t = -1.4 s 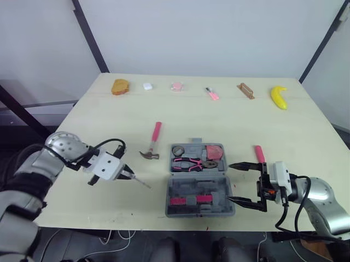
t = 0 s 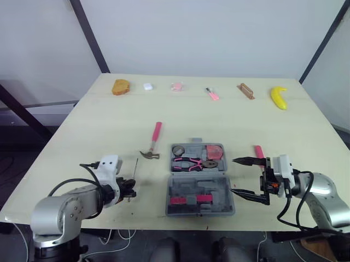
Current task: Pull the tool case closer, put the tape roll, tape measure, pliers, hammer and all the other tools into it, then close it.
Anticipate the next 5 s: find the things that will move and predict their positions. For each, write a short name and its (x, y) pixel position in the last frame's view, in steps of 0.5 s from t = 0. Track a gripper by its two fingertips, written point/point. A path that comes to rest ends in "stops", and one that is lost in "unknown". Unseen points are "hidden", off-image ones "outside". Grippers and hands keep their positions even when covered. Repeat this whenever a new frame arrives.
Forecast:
clear voltage tester screwdriver: (133, 180) (132, 181) (131, 182) (131, 182) (131, 183) (133, 179) (137, 169) (176, 163) (185, 173) (192, 179) (194, 179)
left gripper: (132, 180)/(136, 181) (128, 179)/(140, 181) (124, 179)/(144, 181) (124, 179)/(144, 181) (128, 180)/(138, 182) (133, 177)/(137, 178) (138, 166)/(141, 169) (176, 160)/(177, 165) (185, 171)/(185, 175) (191, 177)/(191, 181) (194, 177)/(194, 182)
right gripper: (232, 160)/(230, 190) (232, 162)/(230, 192) (233, 163)/(231, 193) (233, 164)/(231, 194) (233, 164)/(231, 194) (233, 166)/(232, 197) (235, 170)/(236, 202) (238, 166)/(236, 196) (240, 165)/(236, 194) stops

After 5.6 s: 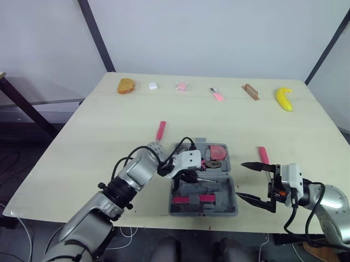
left gripper: (197, 177)/(198, 182) (197, 177)/(198, 182) (198, 176)/(199, 182) (198, 170)/(199, 180) (195, 159)/(195, 171) (197, 170)/(197, 176) (199, 176)/(199, 179) (184, 178)/(188, 182) (146, 181)/(158, 185) (108, 184)/(127, 189) (113, 168)/(133, 172)
right gripper: (240, 164)/(235, 193) (240, 165)/(235, 193) (239, 166)/(235, 195) (239, 168)/(234, 196) (239, 167)/(234, 196) (238, 166)/(233, 194) (239, 166)/(233, 192) (253, 171)/(244, 194) (282, 184)/(268, 200) (311, 196)/(293, 207) (298, 189)/(282, 204)

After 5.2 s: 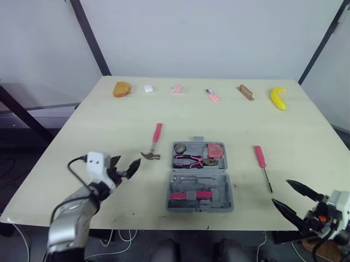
pink-handled claw hammer: (154, 143) (154, 143) (154, 143) (150, 149) (132, 174) (133, 177) stops
left gripper: (121, 156)/(141, 159) (143, 140)/(162, 141) (148, 143)/(158, 143) (147, 150)/(151, 151) (130, 176)/(134, 176) (131, 179)/(136, 180) (131, 181)/(136, 181) (134, 172)/(136, 185) (137, 163)/(136, 189) (135, 167)/(140, 183) (133, 172)/(143, 178)
right gripper: (286, 180)/(272, 199) (265, 164)/(253, 187) (261, 163)/(249, 186) (255, 163)/(245, 187) (249, 165)/(241, 191) (247, 168)/(240, 194) (244, 181)/(245, 215) (241, 180)/(241, 214) (238, 179)/(237, 212) stops

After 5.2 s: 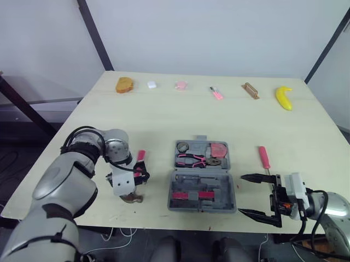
pink-handled claw hammer: (136, 178) (126, 178) (109, 177) (115, 178) (123, 183) (127, 185) (129, 187) (132, 189) (133, 188) (132, 190) (156, 182)
left gripper: (132, 174)/(144, 176) (128, 178)/(130, 180) (116, 184)/(112, 188) (129, 169)/(130, 174) (128, 165)/(133, 168) (128, 167)/(137, 169) (130, 170)/(143, 171) (131, 172)/(145, 172) (137, 168)/(143, 169) (139, 169)/(145, 170) (170, 166)/(174, 171)
right gripper: (240, 177)/(238, 209) (239, 176)/(237, 208) (238, 176)/(236, 207) (234, 170)/(231, 201) (236, 169)/(233, 199) (237, 168)/(234, 198) (239, 168)/(235, 197) (240, 167)/(236, 196) stops

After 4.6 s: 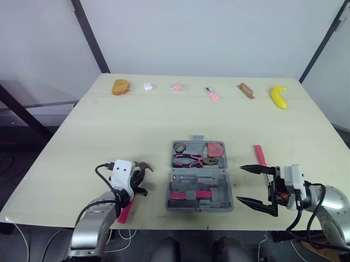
pink-handled claw hammer: (132, 191) (162, 180) (186, 175) (198, 177) (200, 180) (201, 185) stops
left gripper: (139, 169)/(145, 171) (177, 166)/(181, 170) (205, 170)/(207, 175) (218, 178)/(218, 183) (219, 183)/(220, 188) (221, 181)/(220, 197) (221, 171)/(221, 193) (215, 171)/(216, 179) (207, 182)/(207, 185) (205, 185)/(205, 188) (187, 164)/(187, 168)
right gripper: (240, 167)/(236, 197) (241, 166)/(237, 195) (247, 168)/(242, 196) (255, 170)/(249, 198) (258, 173)/(252, 201) (261, 174)/(255, 201) (261, 175)/(254, 201) (258, 173)/(252, 201) (257, 172)/(251, 199) (257, 171)/(250, 197) (270, 172)/(259, 192)

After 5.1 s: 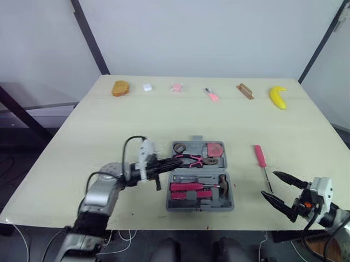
pink-handled screwdriver: (263, 167) (263, 167) (263, 167) (263, 167) (263, 167) (263, 166) (237, 178) (212, 197) (200, 203) (196, 204) (195, 205)
left gripper: (182, 159)/(183, 163) (124, 177)/(138, 189) (142, 168)/(152, 187) (161, 160)/(166, 184) (179, 152)/(180, 182) (178, 149)/(181, 179) (162, 159)/(162, 189) (148, 169)/(144, 202) (140, 179)/(135, 213) (141, 180)/(136, 215) (143, 178)/(138, 212)
right gripper: (273, 172)/(261, 191) (305, 193)/(288, 207) (293, 182)/(275, 192) (281, 172)/(263, 177) (270, 161)/(251, 162) (265, 163)/(258, 165) (238, 175)/(236, 181) (215, 192)/(213, 201) (202, 200)/(201, 207) (196, 200)/(195, 208) (191, 196)/(190, 211)

